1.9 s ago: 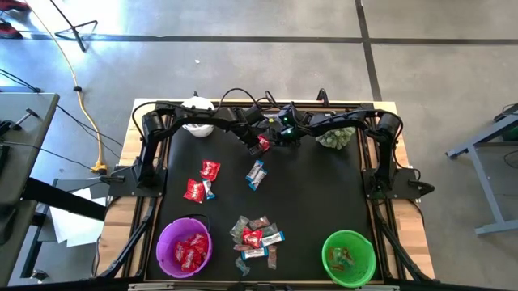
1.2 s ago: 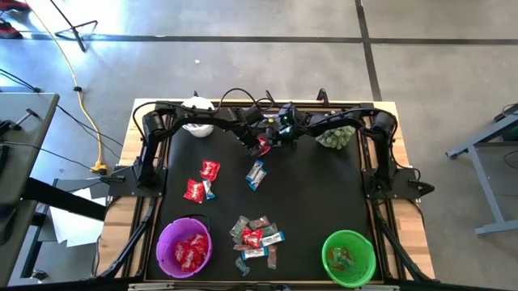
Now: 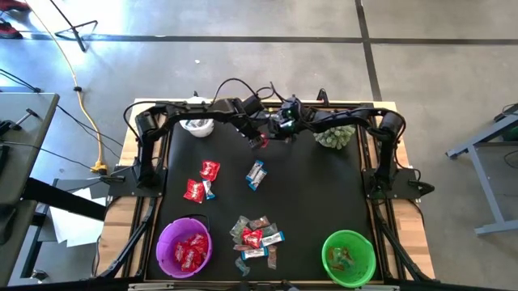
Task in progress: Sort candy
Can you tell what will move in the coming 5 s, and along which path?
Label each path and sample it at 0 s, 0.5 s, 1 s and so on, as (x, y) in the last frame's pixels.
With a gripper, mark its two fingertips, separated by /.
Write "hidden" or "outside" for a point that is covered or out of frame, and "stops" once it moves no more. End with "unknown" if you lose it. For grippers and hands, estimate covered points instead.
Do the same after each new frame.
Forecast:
red candy packet: (261, 141) (266, 133) (268, 131) (268, 131) (268, 132) (267, 133) (270, 121) (278, 93) (284, 86) (284, 89) (284, 91)
left gripper: (257, 146)/(262, 142) (262, 140)/(267, 135) (263, 139)/(268, 134) (263, 139)/(268, 134) (260, 141)/(268, 134) (252, 142)/(268, 129) (252, 121)/(266, 111) (263, 89)/(267, 82) (274, 84)/(274, 77) (278, 92)/(278, 84) (281, 96)/(279, 90)
right gripper: (265, 138)/(264, 135) (267, 126)/(265, 123) (268, 124)/(266, 121) (268, 124)/(266, 121) (268, 125)/(266, 122) (268, 125)/(267, 122) (274, 114)/(274, 111) (287, 90)/(287, 86) (293, 84)/(293, 81) stops

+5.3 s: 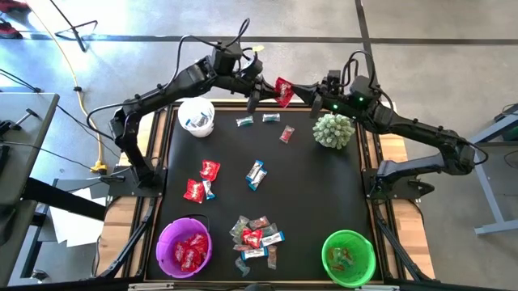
red candy packet: (283, 92) (282, 95) (251, 131) (219, 168) (194, 200) (194, 214) (194, 228) (194, 239) stops
left gripper: (280, 95)/(280, 92) (279, 98)/(279, 95) (247, 135)/(249, 133) (216, 173)/(218, 171) (191, 201)/(195, 200) (196, 194)/(201, 191) (201, 187)/(207, 182) (206, 181)/(212, 174) (206, 178)/(214, 172) (206, 176)/(215, 169) (208, 175)/(215, 167)
right gripper: (291, 89)/(291, 86) (290, 91)/(290, 86) (301, 105)/(300, 100) (312, 118)/(311, 114) (321, 130)/(319, 126) (321, 131)/(320, 127) (322, 132)/(321, 128) (323, 133)/(321, 129) (321, 133)/(319, 129) (319, 132)/(317, 128) (315, 132)/(313, 128)

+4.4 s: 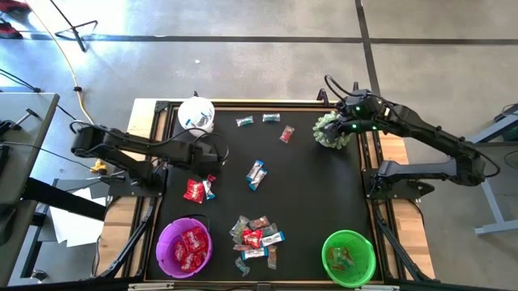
red candy packet: (210, 170) (211, 168) (211, 166) (214, 163) (219, 171) (224, 184) stops
left gripper: (206, 176)/(215, 170) (208, 175)/(215, 167) (210, 173)/(215, 165) (212, 171)/(216, 164) (216, 170)/(219, 164) (216, 175)/(221, 169) (215, 187)/(224, 179) (215, 194)/(227, 184) (215, 194)/(226, 184) (218, 193)/(225, 186) (220, 192)/(224, 187)

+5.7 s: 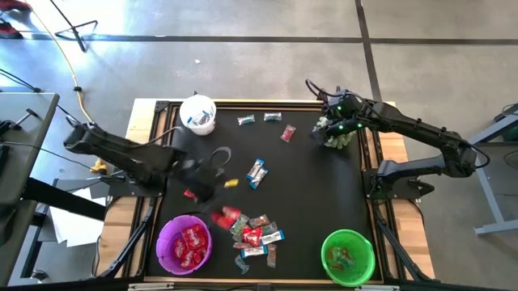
red candy packet: (226, 217) (190, 243) (185, 248) stops
left gripper: (215, 213)/(219, 211) (187, 240)/(191, 239) (183, 249)/(193, 244) (187, 249)/(202, 240) (195, 228)/(209, 220) (195, 200)/(208, 194) (196, 196)/(208, 190) (197, 195)/(207, 188) stops

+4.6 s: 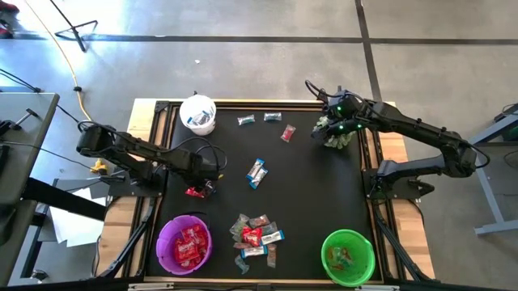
red candy packet: (196, 189) (196, 188) (196, 188) (197, 187) (199, 185) (204, 180) (216, 178) stops
blue and white candy bar: (210, 185) (210, 185) (210, 185) (211, 184) (212, 182) (217, 178) (229, 174) (230, 173) stops
left gripper: (199, 192)/(207, 187) (199, 192)/(208, 186) (200, 191)/(208, 186) (202, 190)/(209, 184) (204, 188)/(211, 182) (209, 183)/(215, 177) (219, 178)/(225, 171) (219, 178)/(225, 170) (213, 178)/(219, 168) stops
right gripper: (312, 137)/(311, 133) (312, 135)/(311, 131) (312, 135)/(311, 131) (312, 135)/(310, 130) (310, 134)/(308, 129) (274, 159)/(271, 155) (261, 172)/(258, 168) (257, 173)/(254, 169) stops

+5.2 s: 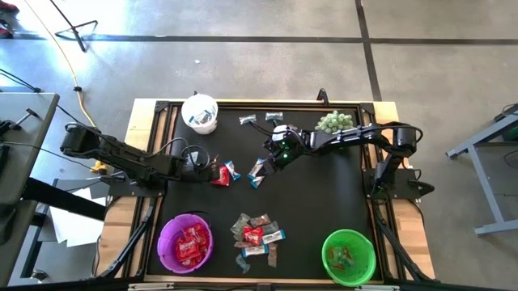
red candy packet: (220, 175) (222, 175) (224, 176) (228, 180) (222, 194) (203, 224) (195, 232) (190, 235) (186, 238) stops
blue and white candy bar: (232, 171) (235, 170) (236, 170) (242, 171) stops
left gripper: (215, 179)/(219, 166) (217, 178)/(220, 168) (220, 175)/(221, 171) (221, 178)/(222, 175) (214, 192)/(215, 189) (193, 221)/(197, 217) (186, 231)/(191, 227) (181, 238)/(187, 233) (176, 243)/(186, 237) (177, 243)/(192, 232) (193, 231)/(208, 219)
right gripper: (259, 175)/(256, 172) (259, 175)/(256, 172) (259, 176)/(256, 173) (260, 177)/(257, 174) (261, 179)/(258, 176) (262, 183)/(259, 180) (260, 187)/(257, 184) (258, 192)/(255, 189) (257, 196)/(254, 192) (269, 201)/(265, 198) (285, 210)/(281, 205)

